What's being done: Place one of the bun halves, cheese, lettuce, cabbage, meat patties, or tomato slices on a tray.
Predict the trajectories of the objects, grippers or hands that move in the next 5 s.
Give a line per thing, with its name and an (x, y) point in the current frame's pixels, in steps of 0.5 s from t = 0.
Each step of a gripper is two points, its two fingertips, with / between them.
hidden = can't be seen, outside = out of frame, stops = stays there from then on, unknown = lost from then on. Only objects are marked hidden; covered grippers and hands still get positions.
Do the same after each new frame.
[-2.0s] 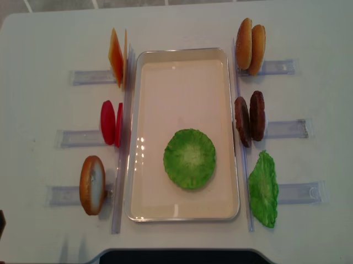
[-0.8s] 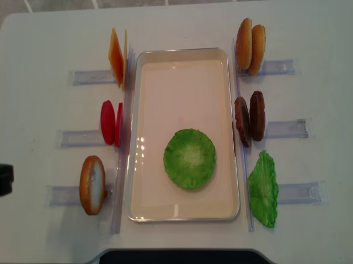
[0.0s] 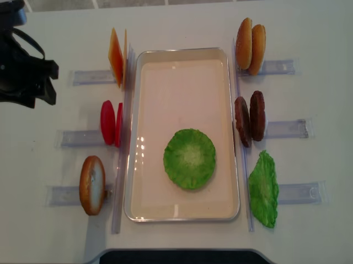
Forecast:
red tomato slice: (119, 125) (119, 125) (119, 125) (119, 125) (119, 125) (119, 125) (119, 122) (118, 114) (116, 106) (118, 103) (123, 104)
black robot gripper: (32, 108)/(54, 104) (39, 99)/(60, 97) (95, 105)/(117, 105) (106, 113)/(128, 115) (108, 121)/(129, 123) (109, 127)/(129, 129) (109, 126)/(126, 129) (111, 118)/(123, 120) (113, 111)/(119, 111) (116, 107)/(120, 107) (120, 107)/(124, 107)

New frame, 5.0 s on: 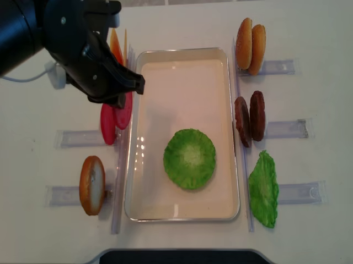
red tomato slice: (124, 104) (154, 124) (180, 141) (191, 149) (201, 142) (200, 145) (197, 150) (197, 147) (196, 148) (195, 157) (194, 158)
black robot gripper: (121, 107)/(124, 107) (152, 127)/(155, 127) (179, 144)/(182, 144) (190, 152)/(193, 152) (199, 142)/(201, 144) (197, 144)/(198, 147) (194, 149)/(194, 152) (194, 146)/(194, 148) (192, 147)/(193, 150) (191, 156)/(192, 158) (190, 155)/(190, 159)

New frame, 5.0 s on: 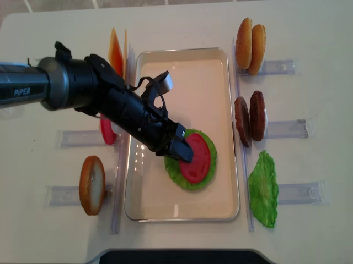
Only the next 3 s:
red tomato slice: (195, 158) (190, 162) stops
black robot gripper: (191, 157)/(191, 161) (179, 138)/(174, 142) (137, 120)/(133, 124) (67, 119)/(64, 123) (40, 141)/(43, 137) (26, 178)/(30, 175) (15, 242)/(18, 239)

